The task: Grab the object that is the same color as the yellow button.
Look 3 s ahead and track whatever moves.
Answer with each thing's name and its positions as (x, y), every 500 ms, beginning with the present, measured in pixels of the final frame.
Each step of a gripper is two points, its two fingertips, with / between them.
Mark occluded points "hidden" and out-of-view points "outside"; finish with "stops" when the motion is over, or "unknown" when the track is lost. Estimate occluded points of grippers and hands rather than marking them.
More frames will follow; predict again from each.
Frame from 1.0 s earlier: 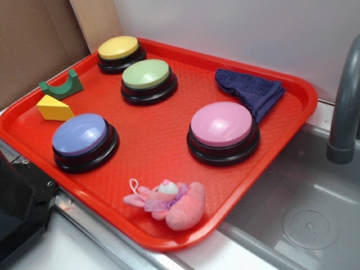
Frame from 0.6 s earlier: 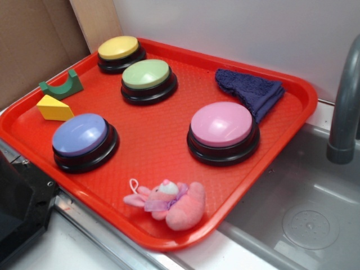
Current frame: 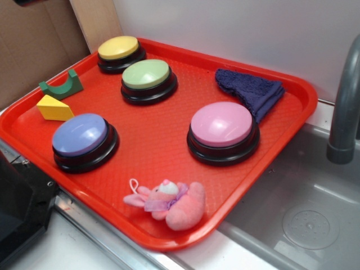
yellow triangular block: (55, 109) (55, 109) (55, 109) (55, 109) (55, 109) (53, 95) (60, 60)
robot's right gripper: (2, 22)/(45, 10) (24, 66)/(69, 43) (35, 96)/(73, 73) (41, 115)/(76, 94) (50, 126)/(79, 108) (54, 116)/(74, 106) (64, 73)/(87, 67)

